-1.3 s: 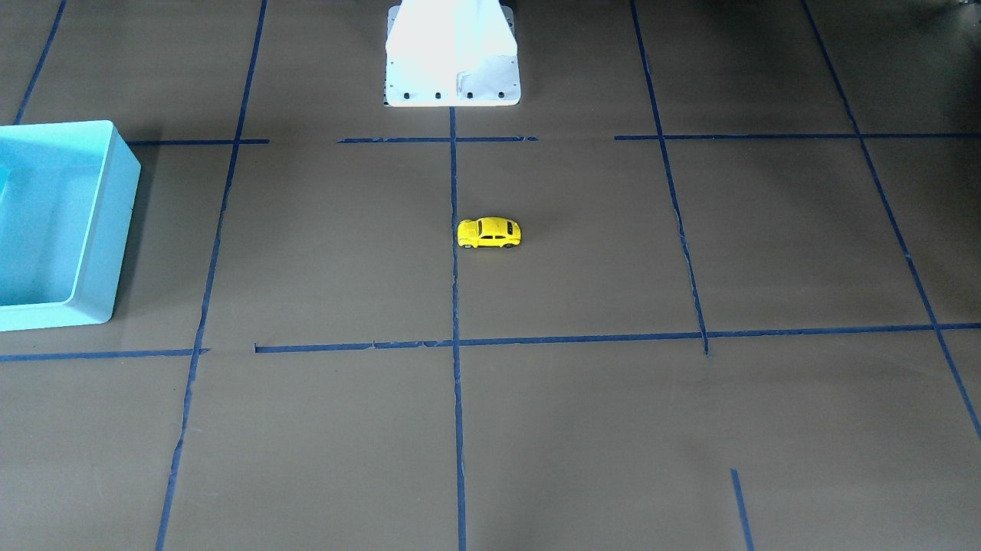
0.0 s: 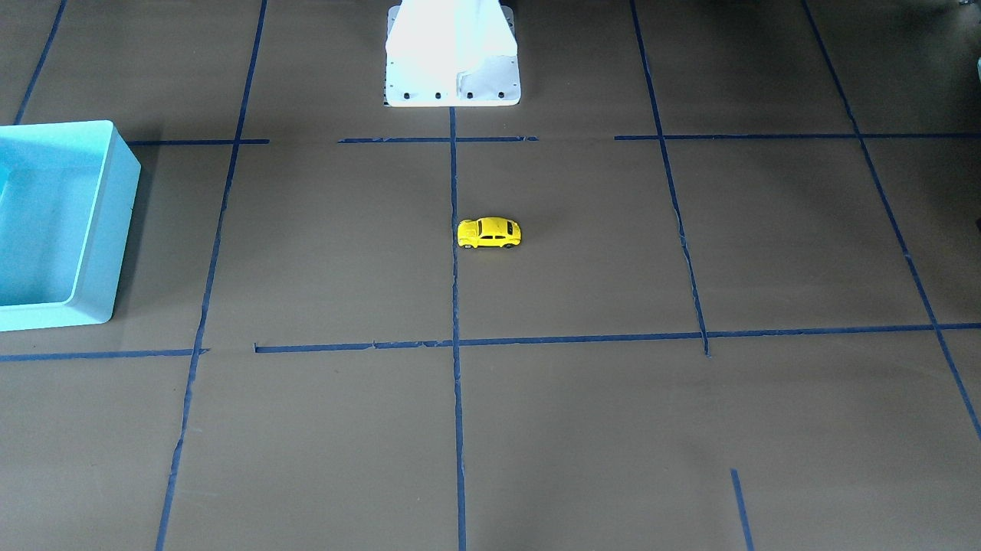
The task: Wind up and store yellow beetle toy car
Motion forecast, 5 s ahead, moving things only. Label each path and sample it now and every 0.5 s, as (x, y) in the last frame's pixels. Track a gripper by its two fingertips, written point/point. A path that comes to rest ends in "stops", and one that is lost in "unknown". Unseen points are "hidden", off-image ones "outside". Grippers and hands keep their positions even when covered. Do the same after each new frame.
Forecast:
robot's left gripper: outside (945, 239)/(884, 225) (822, 259)/(764, 231) (693, 250)/(646, 209) (576, 237)/(541, 189) (486, 257)/(457, 206) (447, 259)/(433, 206) (452, 250)/(450, 201) (465, 253)/(470, 207) stops

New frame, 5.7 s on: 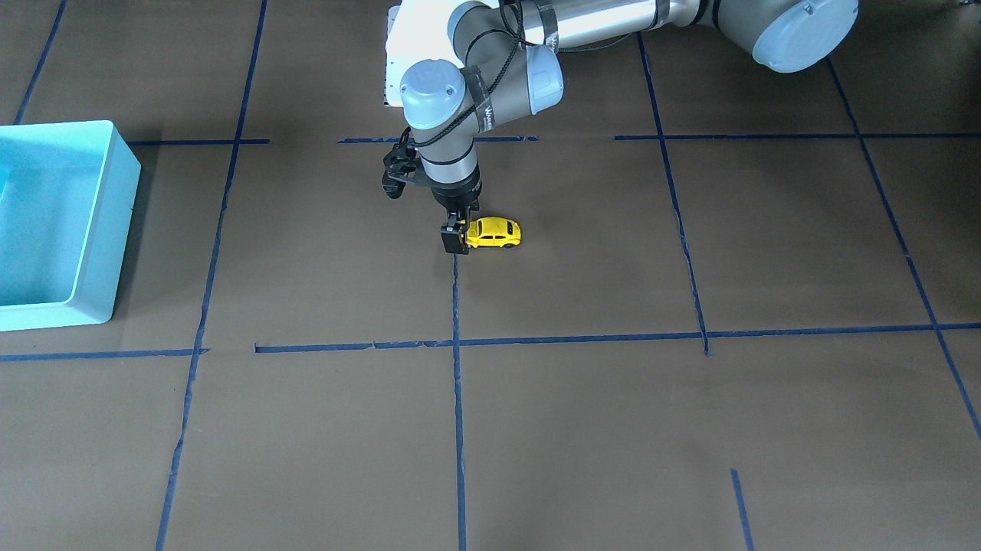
yellow beetle toy car: (489, 233) (489, 233) (488, 233) (484, 233) (473, 230) (462, 226) (458, 229) (456, 235) (455, 242) stops
robot's left gripper: (464, 252)/(473, 212) (472, 257)/(481, 216) (476, 256)/(482, 220) (474, 249)/(477, 226) (460, 242)/(464, 219) (447, 237)/(451, 213) (448, 249)/(451, 225) (447, 256)/(451, 233) stops

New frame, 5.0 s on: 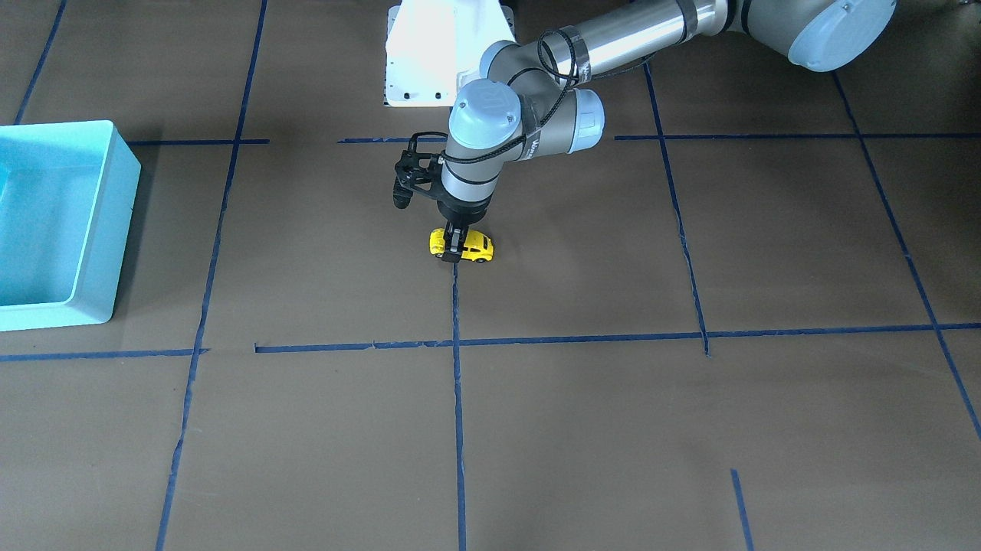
yellow beetle toy car: (461, 245) (477, 249) (491, 252) (501, 254) (511, 256) (471, 257) (404, 256) (269, 260) (170, 263) (162, 263) (155, 263)
robot's left gripper: (449, 259)/(453, 236) (461, 264)/(465, 241) (479, 267)/(483, 244) (489, 268)/(492, 244) (499, 270)/(502, 246) (502, 273)/(507, 240) (507, 280)/(512, 235) (508, 281)/(512, 235) (564, 294)/(561, 245) (659, 308)/(640, 253) (768, 324)/(732, 269)

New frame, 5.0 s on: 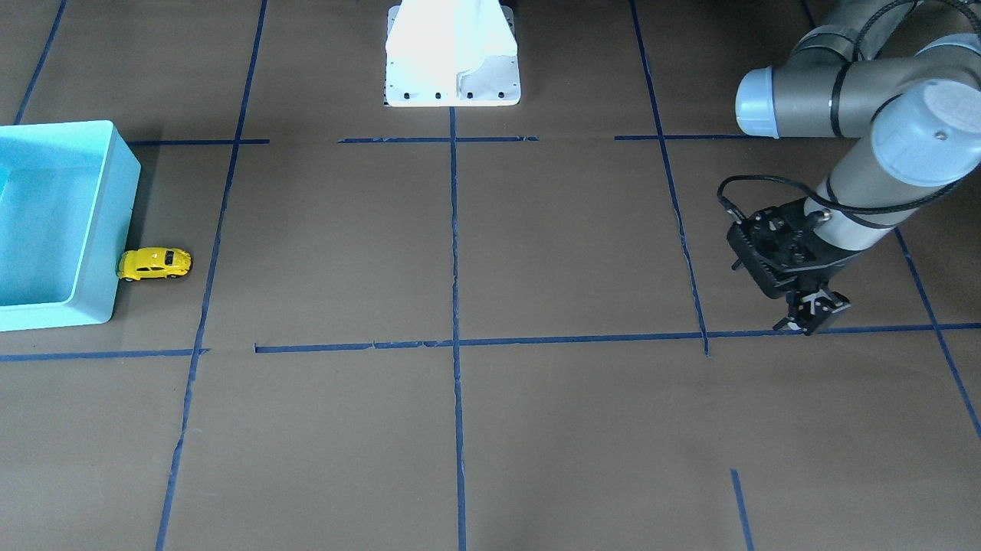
robot's left gripper: (775, 325)/(739, 270) (885, 317)/(833, 265) (928, 299)/(872, 252) outside/(934, 233) outside outside outside outside stops
robot's right gripper: outside outside outside outside (28, 190)/outside (116, 201)/(91, 255) (148, 214)/(134, 265) (164, 224)/(155, 272) (157, 228)/(150, 275) (158, 235)/(153, 276) (160, 247)/(158, 268)

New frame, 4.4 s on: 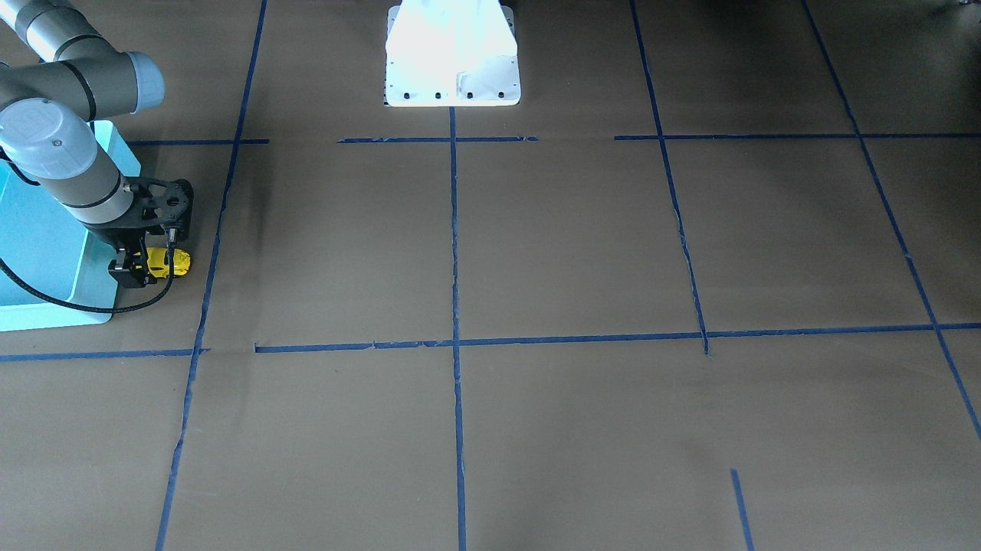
yellow beetle toy car: (155, 263) (155, 254) (155, 245) (106, 220) (31, 186) (30, 206) (30, 227) (35, 234) (42, 234) stops
robot's right gripper: (158, 232)/(151, 278) (161, 247)/(158, 268) (163, 241)/(162, 262) (121, 192)/(117, 213) (37, 166)/(33, 187) (20, 203)/(17, 224) (28, 219)/(23, 239) (43, 217)/(40, 237) (49, 216)/(46, 236) (51, 211)/(47, 239) (25, 178)/(12, 224)

